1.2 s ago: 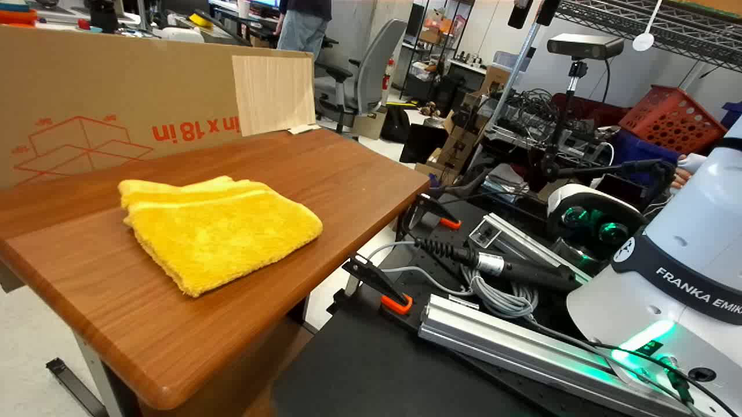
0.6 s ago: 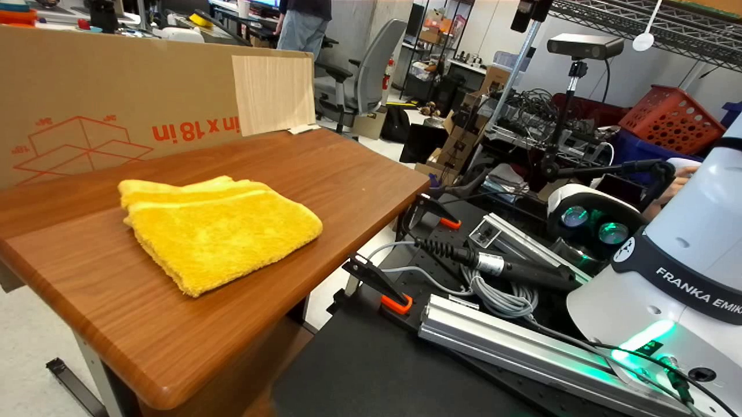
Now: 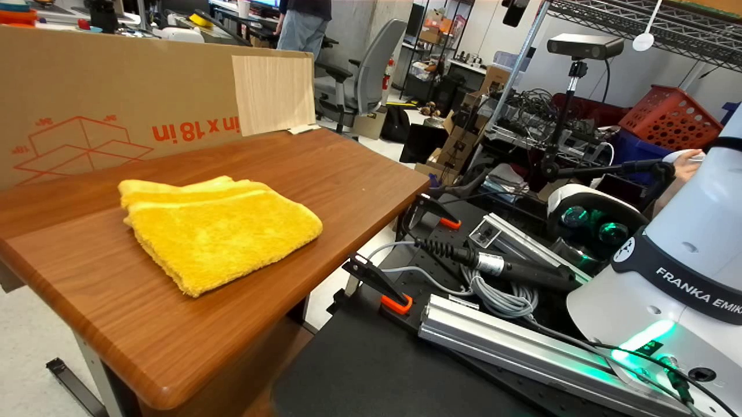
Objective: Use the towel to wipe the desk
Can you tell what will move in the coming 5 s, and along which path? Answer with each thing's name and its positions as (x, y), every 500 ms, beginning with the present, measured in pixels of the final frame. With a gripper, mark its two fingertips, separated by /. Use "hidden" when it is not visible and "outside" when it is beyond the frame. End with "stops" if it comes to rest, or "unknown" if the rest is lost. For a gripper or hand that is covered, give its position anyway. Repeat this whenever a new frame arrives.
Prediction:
yellow folded towel: (216, 231) (216, 231) (216, 231) (216, 231) (216, 231) (216, 231) (216, 231) (216, 231) (218, 224) (273, 207) (352, 183)
gripper: (507, 7)/(509, 25) (498, 3)/(505, 22) (452, 19)/(467, 39) (399, 44)/(426, 62) (390, 67)/(416, 88) (343, 112)/(361, 141) (288, 168)/(281, 204) (238, 191)/(214, 227) (225, 196)/(195, 231) (282, 183)/(262, 213) (357, 172)/(342, 197)

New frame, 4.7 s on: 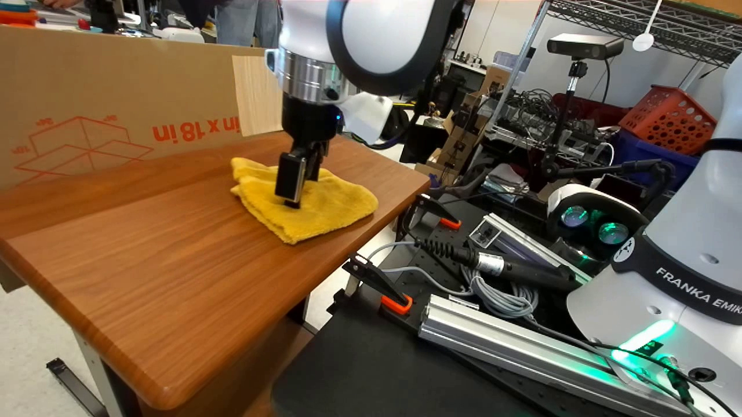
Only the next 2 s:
yellow folded towel: (303, 199) (377, 175) (399, 168) (351, 159) (305, 152)
gripper: (308, 181)/(290, 208) (380, 167)/(365, 189) (402, 165)/(384, 184) (362, 153)/(337, 168) (321, 141)/(290, 153)

